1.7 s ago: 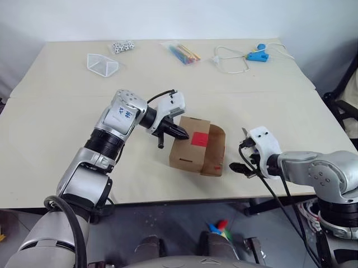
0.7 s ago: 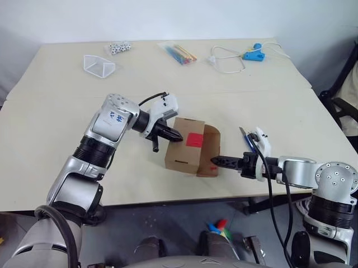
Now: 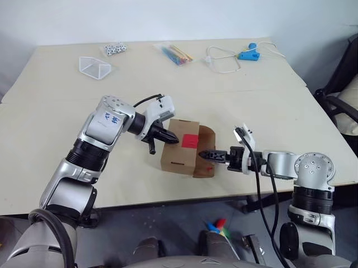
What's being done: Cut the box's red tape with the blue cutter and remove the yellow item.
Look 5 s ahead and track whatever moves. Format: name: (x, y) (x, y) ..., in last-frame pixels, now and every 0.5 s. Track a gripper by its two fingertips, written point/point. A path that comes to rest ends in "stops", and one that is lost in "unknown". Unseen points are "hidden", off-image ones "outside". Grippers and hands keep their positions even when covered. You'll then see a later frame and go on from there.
brown cardboard box with red tape: (188, 149) (191, 148) (195, 146) (203, 137) (203, 132) (200, 138) (198, 136) (198, 137) (198, 140) (196, 143) (194, 146)
left gripper: (179, 141)/(178, 139) (182, 142)/(181, 139) (185, 141)/(184, 139) (189, 136)/(187, 133) (175, 146)/(174, 143) (164, 115)/(163, 113) (182, 107)/(180, 106) (188, 132)/(187, 130) (175, 134)/(174, 132) (171, 136)/(169, 134) (167, 138)/(165, 136)
right gripper: (198, 154)/(201, 155) (205, 152)/(207, 153) (212, 147)/(214, 148) (220, 131)/(223, 132) (218, 119)/(220, 121) (216, 125)/(218, 126) (213, 121)/(215, 122) (214, 122)/(216, 123) (217, 125)/(219, 125) (219, 131)/(221, 131) (221, 137)/(223, 138)

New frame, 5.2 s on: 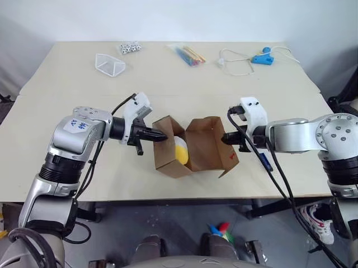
brown cardboard box with red tape: (194, 147) (191, 151) (191, 155) (190, 155) (191, 153) (189, 152) (188, 152) (187, 154) (185, 157) (189, 153) (195, 150)
yellow and white plush toy: (177, 151) (172, 154) hidden hidden hidden hidden (168, 157) (166, 157) (167, 156) (170, 157) (172, 157)
left gripper: (168, 138)/(166, 136) (150, 153)/(148, 151) (155, 152)/(153, 150) (159, 119)/(158, 117) (173, 132)/(171, 129) (170, 144)/(168, 142) (161, 151)/(160, 148) (153, 155)/(151, 152) stops
right gripper: (221, 138)/(223, 140) (219, 143)/(221, 143) (214, 146)/(216, 147) (212, 145)/(214, 145) (212, 142)/(214, 142) (213, 142)/(215, 142) (214, 142)/(217, 143) (213, 146)/(216, 147) (208, 153)/(210, 154) (205, 151)/(208, 151) (218, 141)/(235, 130)

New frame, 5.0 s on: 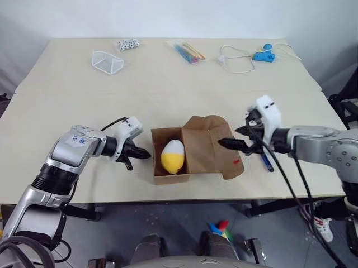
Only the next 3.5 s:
yellow and white plush toy: (172, 157) (173, 156) (173, 156) (176, 156) (179, 154) (182, 125) (143, 79) (87, 128)
left gripper: (151, 156)/(149, 154) (145, 121)/(138, 112) (177, 149)/(174, 126) (178, 158)/(178, 138) (181, 158)/(182, 143) (185, 123)/(182, 115) (144, 75)/(140, 72) (91, 127)/(88, 123)
right gripper: (218, 141)/(235, 130) (234, 146)/(244, 118) (257, 171)/(266, 137) (259, 175)/(273, 142) (263, 176)/(279, 143) (271, 165)/(288, 131) (285, 137)/(299, 102) (276, 140)/(278, 108)

